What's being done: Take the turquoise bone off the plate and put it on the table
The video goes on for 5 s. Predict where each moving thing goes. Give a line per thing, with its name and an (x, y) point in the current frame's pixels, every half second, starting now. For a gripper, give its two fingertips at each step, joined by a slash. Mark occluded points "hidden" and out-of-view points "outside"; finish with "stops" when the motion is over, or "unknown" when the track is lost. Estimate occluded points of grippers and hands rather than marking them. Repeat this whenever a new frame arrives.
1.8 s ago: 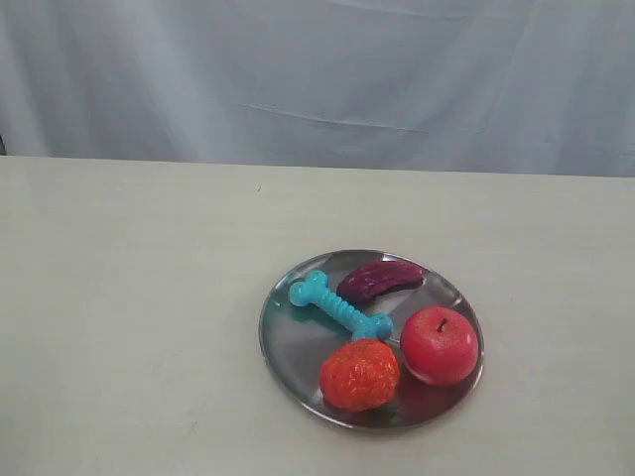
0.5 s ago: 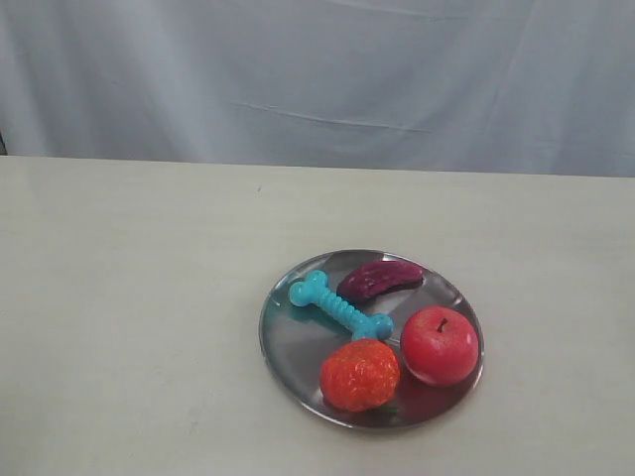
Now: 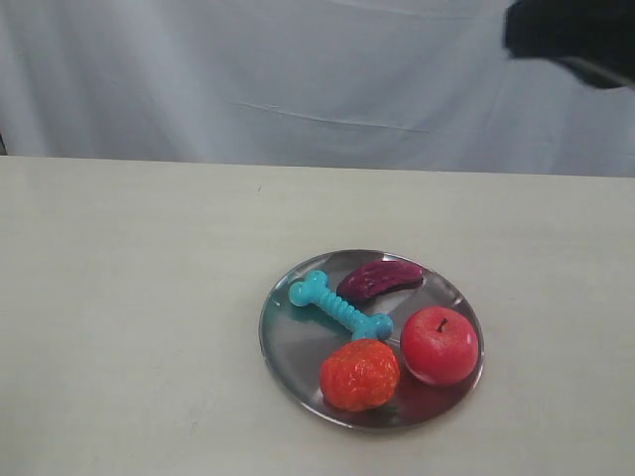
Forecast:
turquoise toy bone: (340, 306) (340, 307) (340, 308) (338, 309) (424, 195) (544, 186) (566, 270) (536, 335) (533, 339) stops
robot's right gripper: outside (505, 68)/(506, 68) (440, 191)/(484, 177) (425, 218)/(462, 205) (500, 60)/(527, 57) outside outside (628, 273)/outside (620, 275)/outside outside outside

